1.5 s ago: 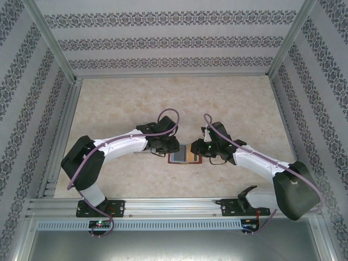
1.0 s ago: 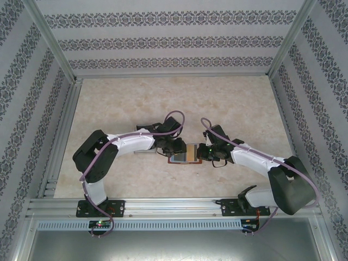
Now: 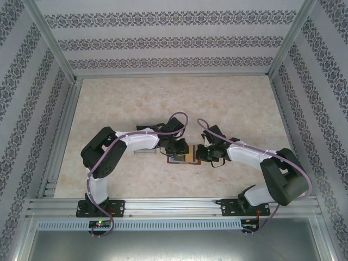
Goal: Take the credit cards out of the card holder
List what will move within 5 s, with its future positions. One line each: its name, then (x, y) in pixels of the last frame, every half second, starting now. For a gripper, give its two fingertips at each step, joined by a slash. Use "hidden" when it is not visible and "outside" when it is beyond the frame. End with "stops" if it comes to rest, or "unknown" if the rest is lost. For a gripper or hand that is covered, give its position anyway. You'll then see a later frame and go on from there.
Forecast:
orange credit card: (190, 153) (187, 152) (184, 151) (181, 151) (180, 151) (179, 149) (174, 143) (168, 134) hidden hidden hidden
robot's left gripper: (185, 154)/(187, 153) (186, 153)/(187, 153) (182, 152)/(182, 151) (176, 148)/(176, 148) (175, 150)/(180, 148) (178, 151)/(179, 151) (173, 146)/(173, 146) (163, 132)/(163, 132) (147, 134)/(147, 134) (144, 135)/(144, 135) (143, 139)/(143, 139)
robot's right gripper: (197, 157)/(198, 157) (197, 157)/(198, 157) (197, 156)/(197, 156) (197, 156)/(197, 156) (196, 156)/(197, 156) (196, 156)/(197, 156) (196, 156)/(197, 156) (193, 141)/(201, 142) (192, 135)/(208, 136) stops

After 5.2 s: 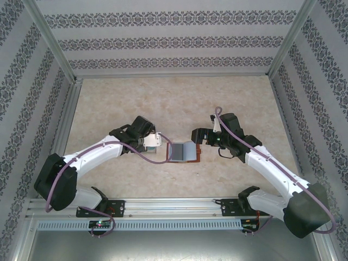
robot's left gripper: (143, 139)/(143, 139) (143, 138)/(143, 138) (143, 131)/(143, 135) (142, 123)/(145, 130) (152, 122)/(163, 126) (166, 150)/(175, 149) (170, 155)/(177, 153) (174, 150)/(181, 149) (172, 153)/(179, 152) (170, 152)/(177, 151) (169, 152)/(176, 151)
robot's right gripper: (193, 135)/(210, 137) (194, 136)/(210, 138) (194, 136)/(210, 138) (193, 136)/(208, 138) (186, 145)/(195, 146) (189, 151)/(198, 152) (193, 156)/(198, 157) stops

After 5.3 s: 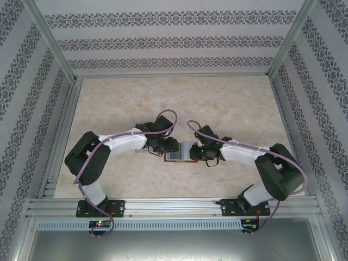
robot's left gripper: (169, 151)/(176, 150) (170, 153)/(177, 152) (172, 153)/(179, 152) (171, 151)/(178, 149) (170, 153)/(177, 152) (169, 152)/(176, 151) (168, 153)/(175, 152) (169, 154)/(177, 153) (175, 153)/(184, 151) (183, 149)/(191, 148) (179, 150)/(186, 149)

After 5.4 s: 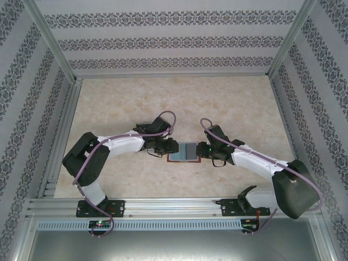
robot's right gripper: (198, 151)/(204, 152) (194, 153)/(199, 153) (192, 153)/(198, 153) (193, 151)/(199, 152) (192, 153)/(197, 154) (190, 152)/(195, 152) (190, 152)/(196, 152) (185, 151)/(190, 151) (186, 148)/(193, 149) (188, 149)/(196, 150) (189, 151)/(196, 152)

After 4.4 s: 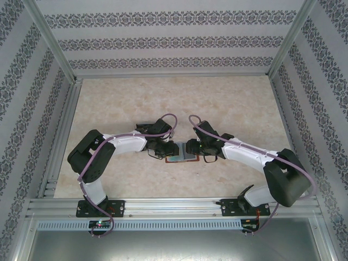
robot's left gripper: (174, 155)/(178, 155) (174, 155)/(178, 155) (174, 155)/(178, 155) (174, 155)/(178, 154) (175, 155)/(179, 154) (175, 155)/(179, 154) (175, 155)/(179, 154) (175, 155)/(179, 154) (165, 148)/(170, 147) (166, 148)/(171, 146) (176, 151)/(180, 149)
robot's right gripper: (188, 149)/(196, 149) (189, 150)/(196, 151) (189, 151)/(196, 152) (184, 152)/(191, 152) (189, 150)/(196, 151) (190, 152)/(197, 153) (189, 152)/(196, 153) (183, 149)/(189, 150) (176, 146)/(182, 147) (179, 144)/(184, 145) (192, 150)/(195, 150)

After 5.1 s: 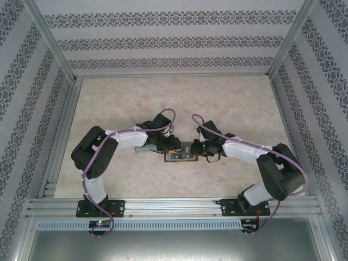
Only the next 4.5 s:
black credit card: (188, 151) (186, 150) (185, 150) (185, 150) (181, 149) (171, 148) (161, 141) (151, 132) hidden hidden
robot's left gripper: (176, 151)/(181, 149) (177, 150)/(182, 149) (178, 151)/(181, 150) (180, 151)/(181, 151) (177, 150)/(177, 150) (169, 149)/(169, 149) (163, 145)/(163, 145) (146, 128)/(146, 128) (142, 125)/(142, 125) (144, 126)/(144, 126)
robot's right gripper: (192, 151)/(195, 151) (191, 152)/(192, 152) (190, 152)/(191, 152) (190, 152)/(191, 152) (190, 152)/(191, 152) (190, 152)/(191, 152) (190, 151)/(192, 152) (190, 140)/(200, 141) (192, 136)/(209, 139) (196, 136)/(212, 140)

